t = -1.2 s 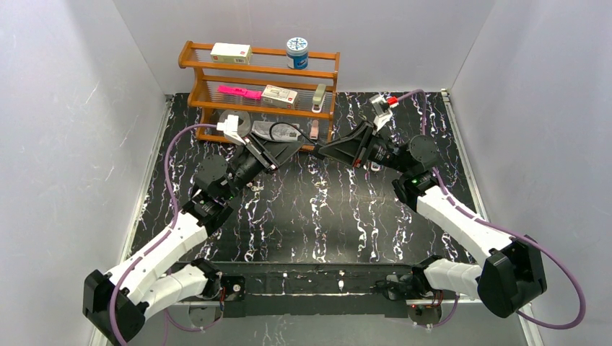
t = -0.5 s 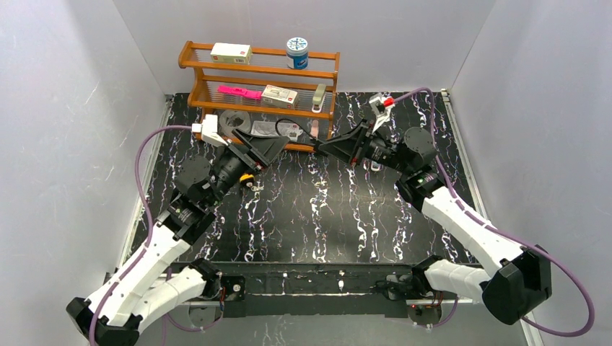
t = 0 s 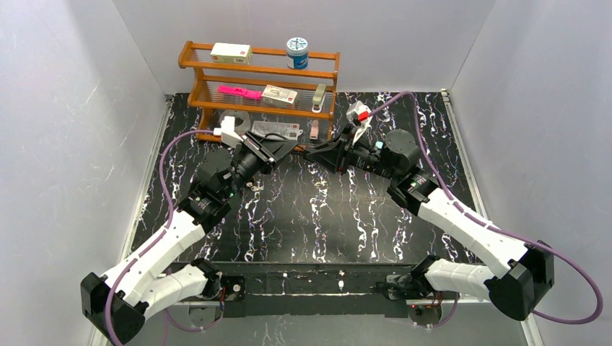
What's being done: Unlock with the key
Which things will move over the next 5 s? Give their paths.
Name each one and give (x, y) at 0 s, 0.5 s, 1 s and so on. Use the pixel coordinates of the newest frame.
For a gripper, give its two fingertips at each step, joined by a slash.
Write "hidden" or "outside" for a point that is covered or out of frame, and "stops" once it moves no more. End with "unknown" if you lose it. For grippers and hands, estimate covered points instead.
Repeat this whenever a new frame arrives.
black cable lock with key: (290, 144) (293, 156) (293, 164) (292, 170) (287, 166) (287, 161) (287, 159) (287, 159) (288, 163) (291, 167) (290, 192)
robot's left gripper: (295, 143)/(296, 141) (294, 146)/(294, 145) (289, 156)/(290, 155) (292, 162)/(292, 161) (292, 159)/(292, 158) (285, 152)/(285, 151) (290, 153)/(291, 152) (290, 153)/(291, 153) (283, 153)/(284, 152) (279, 156)/(282, 154) (236, 188)/(253, 168)
robot's right gripper: (308, 153)/(310, 149) (311, 155)/(314, 151) (312, 165)/(314, 161) (311, 162)/(313, 158) (312, 163)/(316, 158) (304, 166)/(313, 150) (295, 173)/(302, 160) (300, 171)/(302, 168) (304, 171)/(306, 168) (308, 169)/(311, 166) (315, 208)/(317, 205)

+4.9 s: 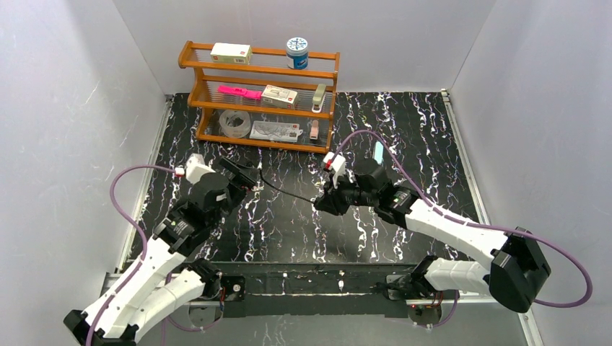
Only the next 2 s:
black cable lock with key: (291, 190) (287, 209) (300, 205) stops
robot's left gripper: (241, 187)/(256, 169) (188, 192)/(204, 165) (202, 176)/(225, 154) (213, 161)/(241, 143) (164, 127)/(202, 114)
robot's right gripper: (316, 204)/(318, 201) (312, 221)/(314, 219) (316, 211)/(325, 202) (327, 183)/(344, 172) (399, 115)/(436, 119)

